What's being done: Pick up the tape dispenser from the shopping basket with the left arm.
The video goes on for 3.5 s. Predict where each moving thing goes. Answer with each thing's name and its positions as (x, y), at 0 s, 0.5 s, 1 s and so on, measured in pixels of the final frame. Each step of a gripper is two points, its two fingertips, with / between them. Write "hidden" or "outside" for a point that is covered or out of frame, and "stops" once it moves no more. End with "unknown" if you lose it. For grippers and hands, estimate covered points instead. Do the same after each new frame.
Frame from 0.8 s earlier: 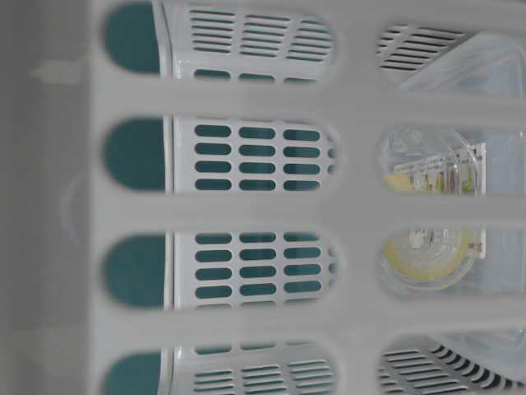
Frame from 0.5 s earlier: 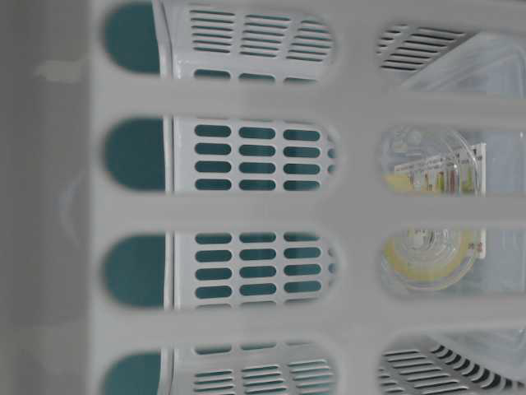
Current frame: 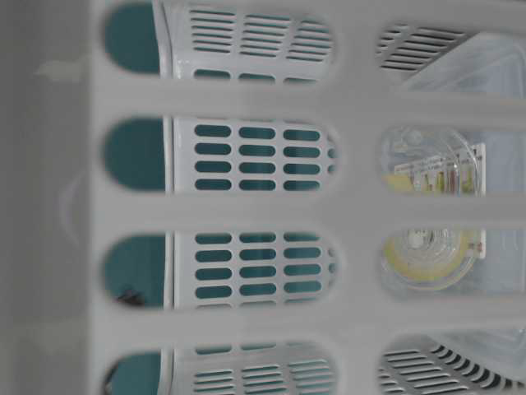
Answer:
clear tape dispenser with yellow tape: (427, 207) (427, 207) (405, 207) (252, 198) (62, 189) (66, 194) (73, 196) (74, 196)
black and white robot gripper: (141, 303)/(123, 329) (311, 260)/(293, 257) (392, 234)/(377, 214) (244, 228)/(233, 208) (57, 220)/(49, 199) (60, 224)/(52, 203) (66, 225)/(58, 205) (67, 225)/(59, 205)

